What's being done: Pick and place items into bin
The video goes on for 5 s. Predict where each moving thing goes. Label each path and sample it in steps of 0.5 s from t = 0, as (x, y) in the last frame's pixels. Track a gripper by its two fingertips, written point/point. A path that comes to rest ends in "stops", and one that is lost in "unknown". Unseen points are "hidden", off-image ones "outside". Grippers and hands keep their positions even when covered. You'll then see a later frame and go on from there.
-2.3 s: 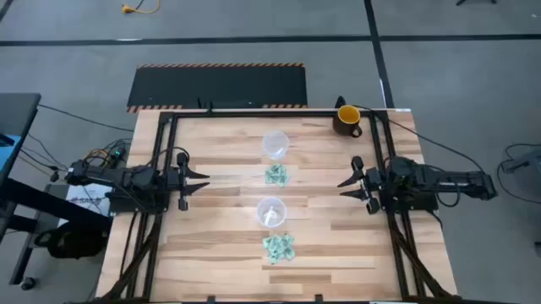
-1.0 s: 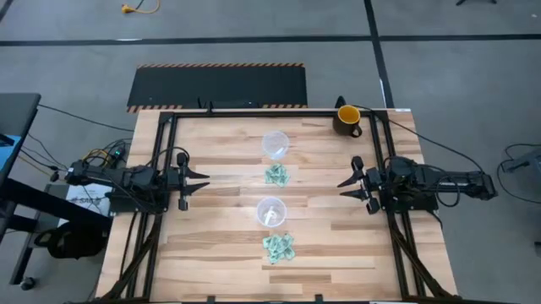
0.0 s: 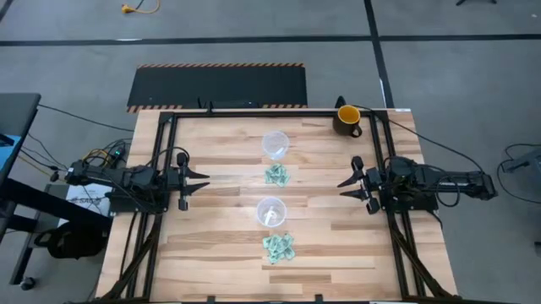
robot's right gripper: (339, 194)/(337, 187) (339, 194)/(337, 187) (339, 194)/(337, 187) (339, 194)/(337, 187) (339, 194)/(337, 187) (339, 194)/(337, 187) (342, 193)/(339, 186) (360, 185)/(357, 178) (364, 170)/(361, 163) (325, 173)/(324, 165) (305, 176)/(306, 170)

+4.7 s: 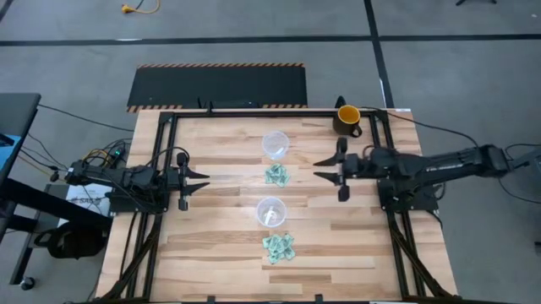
robot's right gripper: (313, 173)/(313, 165) (303, 179)/(303, 173) (299, 183)/(300, 176) (294, 189)/(294, 183) (292, 189)/(291, 182) (292, 175)/(291, 169) (289, 173)/(288, 167) (288, 177)/(287, 171) (283, 175)/(282, 169) (285, 174)/(284, 168) (306, 181)/(306, 175)

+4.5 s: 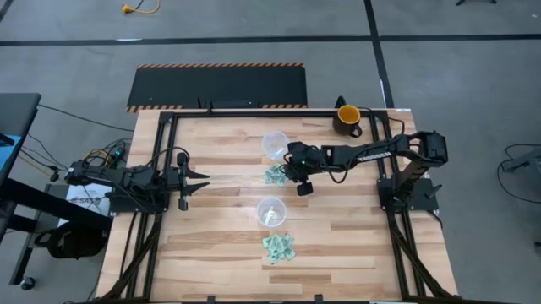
robot's right gripper: (285, 174)/(284, 168) (306, 181)/(306, 175) (302, 220)/(300, 214) (300, 229)/(298, 223) (293, 235)/(292, 228) (282, 247)/(281, 240) (287, 249)/(285, 243) (289, 251)/(287, 244) (286, 250)/(283, 244) stops

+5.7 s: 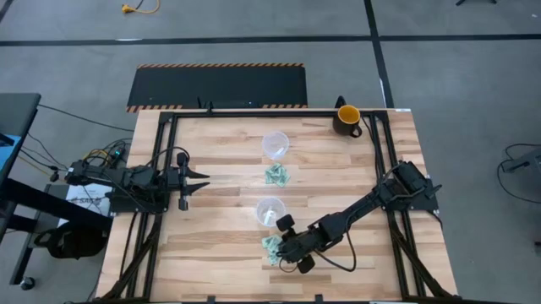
first bunch of green candies: (278, 246) (278, 247) hidden hidden hidden hidden hidden (271, 216) stops
robot's right gripper: (281, 248)/(279, 245) (279, 248)/(279, 247) (277, 247)/(277, 247) (273, 220)/(273, 220) (274, 207)/(274, 207) (273, 212)/(273, 212) (273, 213)/(273, 212) (277, 221)/(276, 215) (286, 243)/(285, 236) (287, 248)/(284, 242) (288, 248)/(284, 243)

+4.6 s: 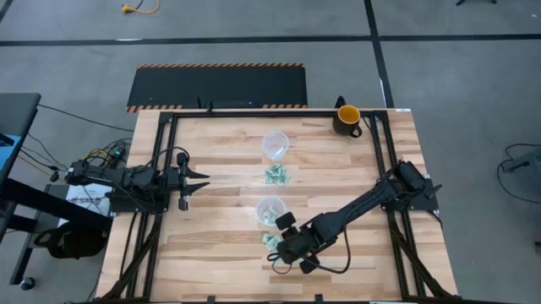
robot's right gripper: (287, 248)/(284, 243) (288, 248)/(284, 243) (284, 255)/(280, 250) (284, 262)/(280, 257) (285, 257)/(282, 252) (283, 260)/(279, 256) (282, 259)/(280, 256) (281, 258)/(281, 257) (281, 258)/(281, 258) (279, 257)/(279, 257) (279, 247)/(279, 247)

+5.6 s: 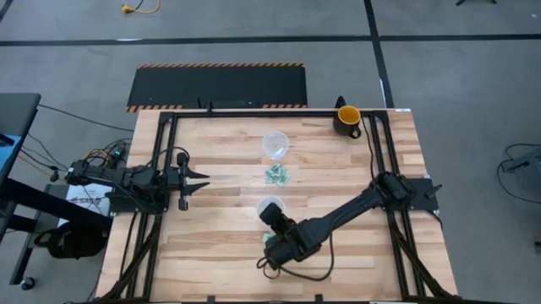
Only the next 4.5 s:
robot's right gripper: (274, 220)/(274, 220) (274, 216)/(274, 216) (273, 216)/(273, 216) (274, 217)/(273, 214) (276, 225)/(275, 222) (288, 248)/(287, 244) (290, 255)/(290, 251) (286, 255)/(290, 249) stops

